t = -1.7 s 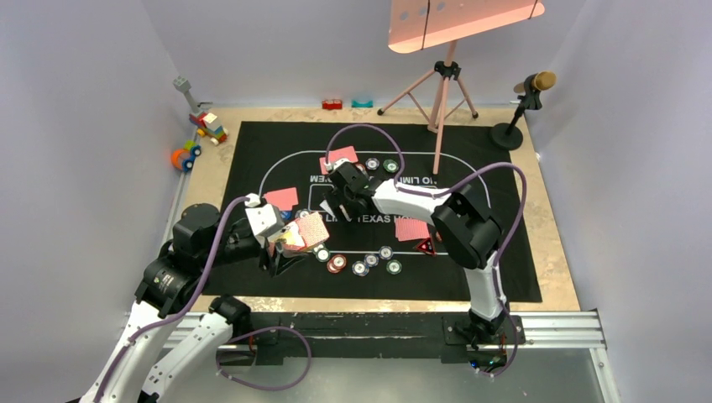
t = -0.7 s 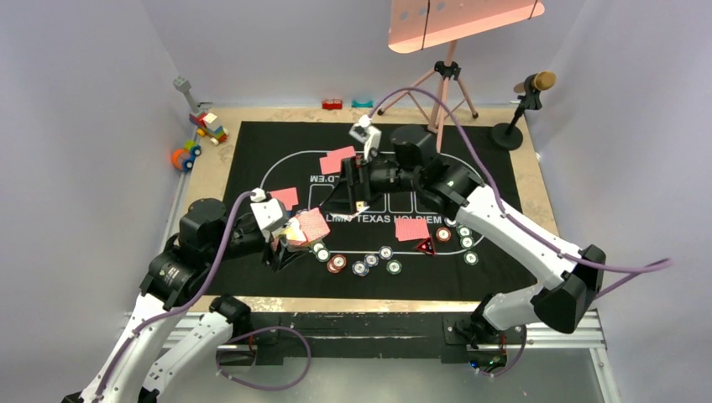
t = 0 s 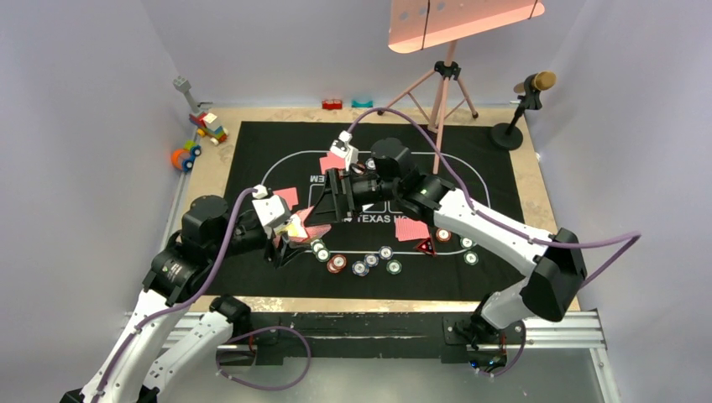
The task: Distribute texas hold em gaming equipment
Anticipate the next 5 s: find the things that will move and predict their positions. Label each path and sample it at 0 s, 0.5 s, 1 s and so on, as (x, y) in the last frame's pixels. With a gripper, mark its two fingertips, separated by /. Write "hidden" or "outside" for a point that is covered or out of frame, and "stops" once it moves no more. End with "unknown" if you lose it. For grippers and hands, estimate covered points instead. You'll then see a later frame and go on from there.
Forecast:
red-backed playing card: (310, 224) (310, 224) (310, 224) (309, 225) (311, 223) (315, 224) (325, 219) (337, 203) (346, 194) (349, 195) (338, 208)
robot's right gripper: (305, 223)/(319, 218) (305, 226)/(316, 225) (315, 221)/(323, 220) (314, 221)/(324, 220) (308, 228)/(314, 228) (319, 223)/(320, 223) (332, 215)/(332, 215) (346, 201)/(346, 201) (353, 190)/(353, 190) (359, 191)/(359, 191) (354, 196)/(354, 196)

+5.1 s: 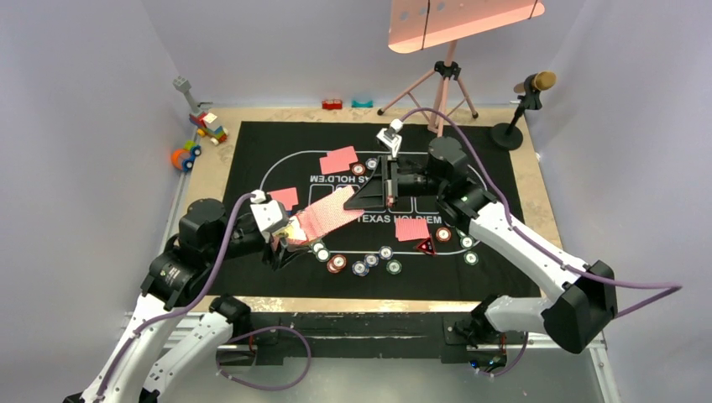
red-backed playing card: (335, 212) (330, 214) (330, 216) (330, 219) (330, 221) (328, 223) stops
robot's right gripper: (345, 205)/(345, 205) (342, 207)/(342, 207) (341, 211)/(341, 211) (341, 213)/(341, 213) (339, 217)/(339, 217) stops

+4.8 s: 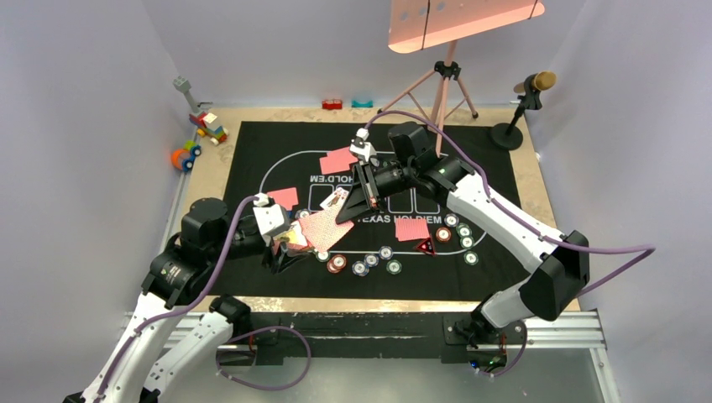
red-backed playing card: (327, 227) (326, 227) (325, 227) (324, 227) (324, 227) (327, 225) (331, 222) (336, 219) (340, 213) (351, 184) (360, 172)
robot's right gripper: (337, 221)/(337, 221) (330, 218)/(335, 221) (333, 224)/(343, 229) (326, 233)/(338, 237) (332, 232)/(339, 234) (338, 226)/(342, 227) (342, 223)/(344, 223) (346, 221)/(347, 221) (350, 215)/(350, 215) (360, 187)/(360, 187) (366, 173)/(366, 173)

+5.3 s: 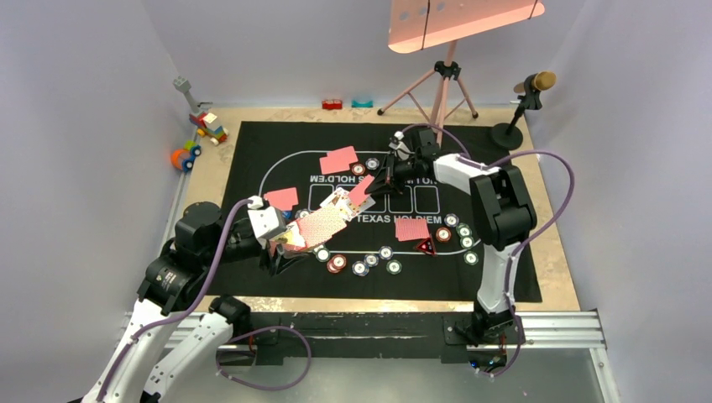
red-backed playing card: (322, 226) (322, 226) (322, 226) (322, 226) (322, 226) (322, 226) (322, 226) (322, 226) (322, 226) (323, 222) (329, 210)
robot's right gripper: (366, 192)/(366, 192) (369, 198)/(369, 198) (378, 204)/(378, 204) (377, 202)/(382, 204) (386, 199)/(397, 202) (373, 165)/(394, 170) (339, 190)/(353, 192) (317, 223)/(330, 220) (321, 226)/(325, 226) (324, 223)/(327, 223) (331, 214)/(331, 214)

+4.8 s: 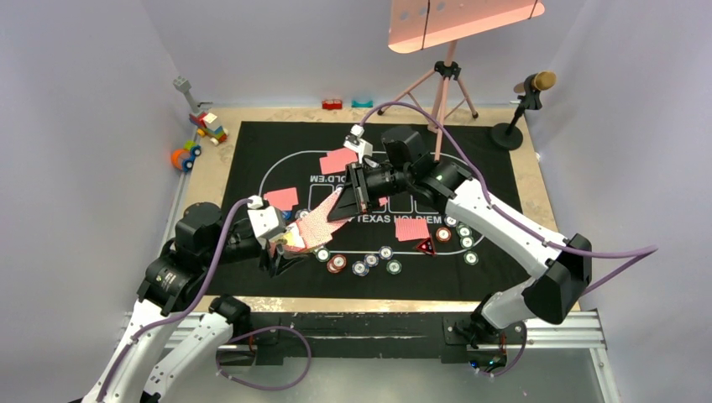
red-backed playing card: (324, 217) (341, 194) (365, 173) (374, 178) (376, 185) (378, 189) (380, 193) stops
robot's right gripper: (329, 217)/(330, 217) (342, 198)/(342, 198) (369, 165)/(369, 165) (376, 182)/(376, 182) (376, 176)/(376, 176) (379, 191)/(379, 191) (383, 193)/(383, 193) (390, 194)/(391, 194) (385, 191)/(400, 195) (387, 193)/(400, 195) (374, 162)/(394, 159)

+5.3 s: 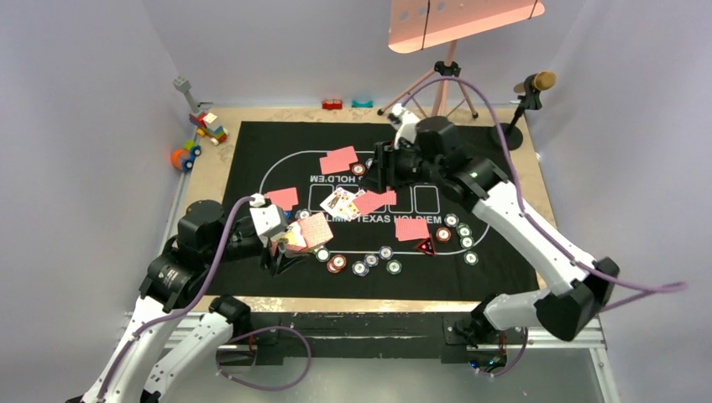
red playing card box: (303, 235) (303, 235) (302, 235) (301, 235) (301, 235) (301, 234) (301, 230) (302, 227) (308, 230) (322, 237) (332, 242)
robot's left gripper: (300, 226)/(309, 252) (300, 226)/(310, 252) (299, 227)/(309, 252) (300, 227)/(309, 252) (300, 226)/(309, 252) (300, 225)/(309, 251) (301, 222)/(310, 248) (299, 217)/(310, 242) (294, 208)/(310, 240) (272, 180)/(299, 203) (228, 179)/(262, 186)
robot's right gripper: (360, 183)/(374, 179) (333, 214)/(346, 208) (318, 234)/(331, 226) (331, 224)/(345, 215) (345, 204)/(367, 194) (320, 224)/(334, 217) (297, 230)/(308, 229) (296, 230)/(297, 230) (301, 229)/(302, 230) (323, 222)/(325, 222) (331, 242)/(334, 242)

